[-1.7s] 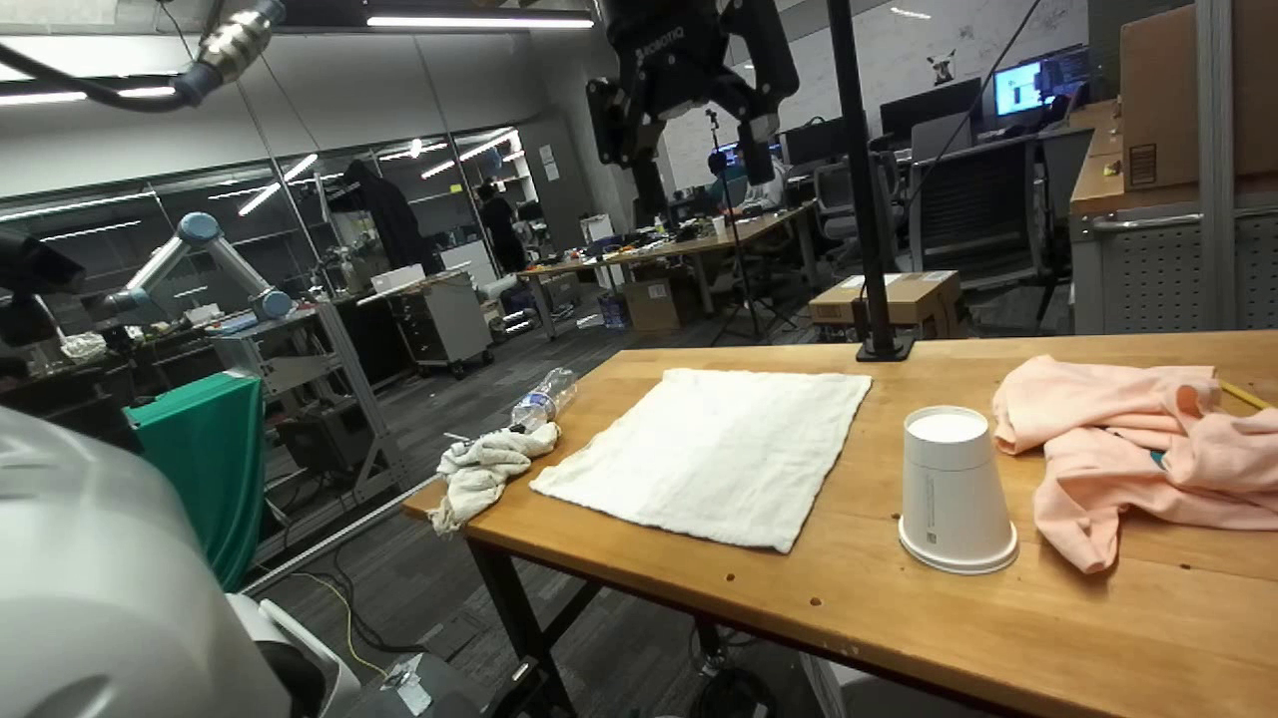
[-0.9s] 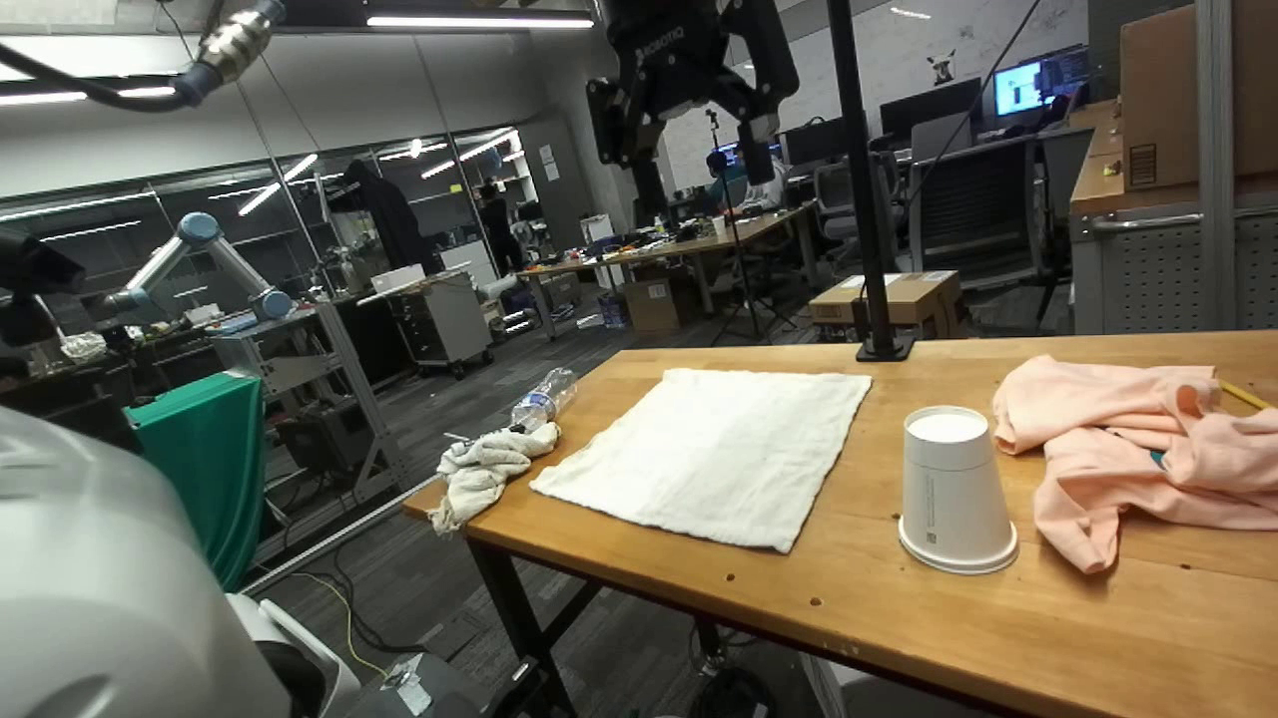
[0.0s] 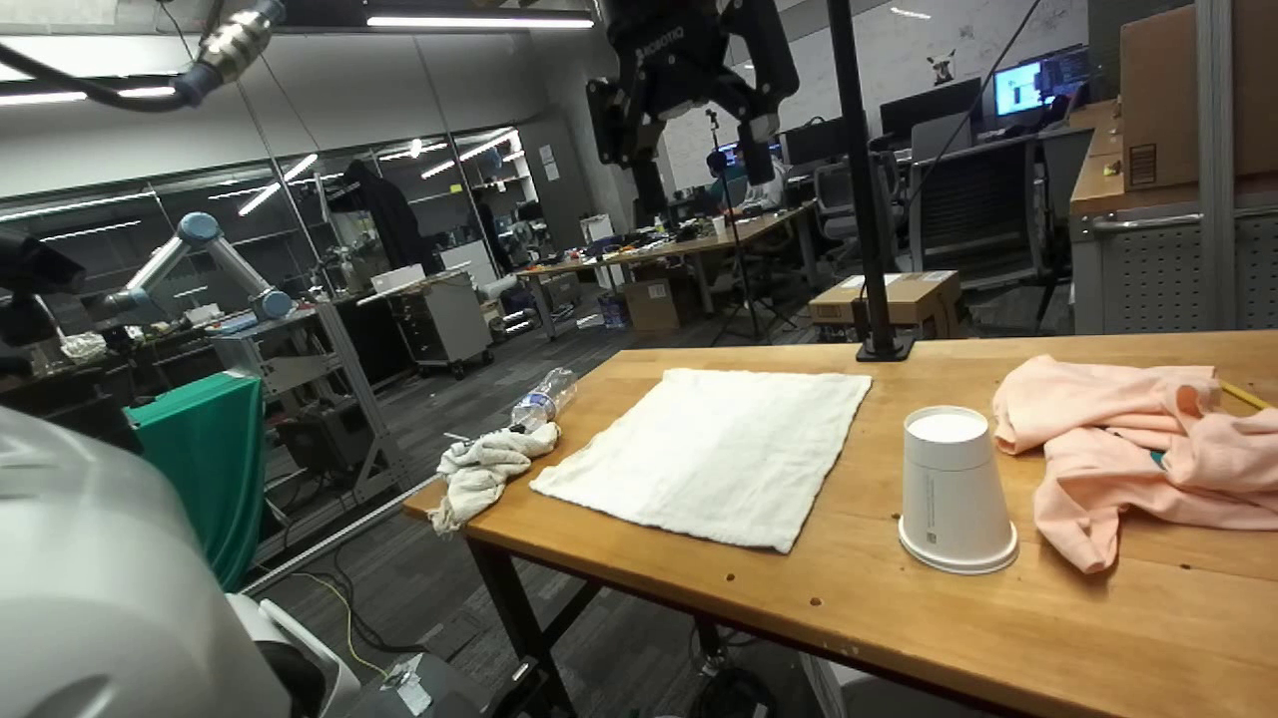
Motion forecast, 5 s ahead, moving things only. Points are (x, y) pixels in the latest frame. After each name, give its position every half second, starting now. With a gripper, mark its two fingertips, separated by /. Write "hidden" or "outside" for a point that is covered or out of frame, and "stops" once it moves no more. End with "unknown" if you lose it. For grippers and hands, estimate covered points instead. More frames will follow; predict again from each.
gripper: (766, 180)/(666, 212) (766, 180)/(666, 212) (766, 180)/(666, 212) (766, 180)/(666, 212) (745, 222)/(655, 242) (744, 302)/(661, 319) (745, 351)/(666, 377) (749, 370)/(672, 390) (768, 418)/(691, 428) (786, 441)/(709, 447) (826, 460)/(747, 460)

